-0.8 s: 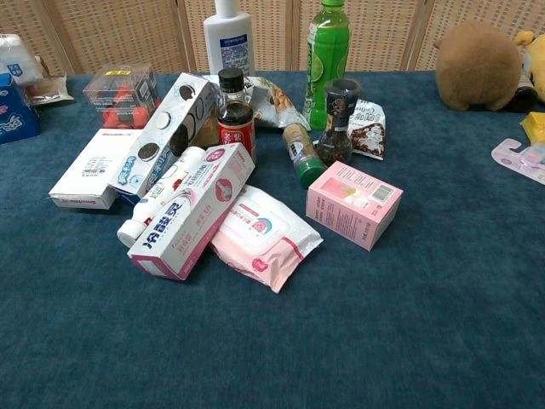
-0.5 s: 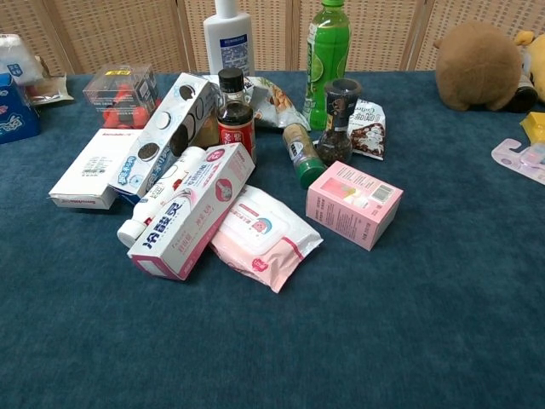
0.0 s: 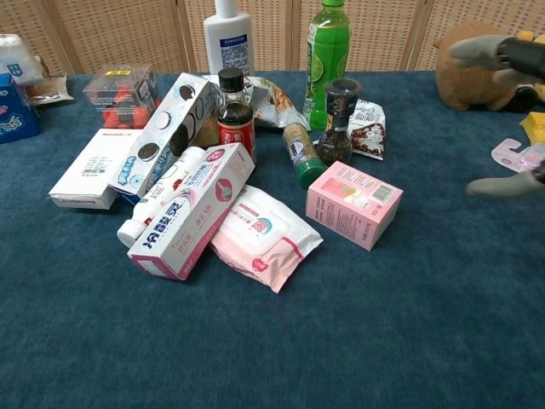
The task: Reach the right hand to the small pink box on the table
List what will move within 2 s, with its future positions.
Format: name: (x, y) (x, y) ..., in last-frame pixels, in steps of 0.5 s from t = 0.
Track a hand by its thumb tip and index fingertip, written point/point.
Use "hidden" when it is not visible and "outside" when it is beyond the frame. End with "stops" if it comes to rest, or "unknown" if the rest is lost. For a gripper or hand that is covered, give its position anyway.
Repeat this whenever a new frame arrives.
small pink box: (354, 204) (354, 204) (354, 204) (357, 211) (361, 220)
five-fingered robot hand: (468, 187)/(450, 50) (384, 213)/(372, 100) (335, 231)/(326, 135) (337, 231)/(334, 158) (338, 223)/(341, 181)

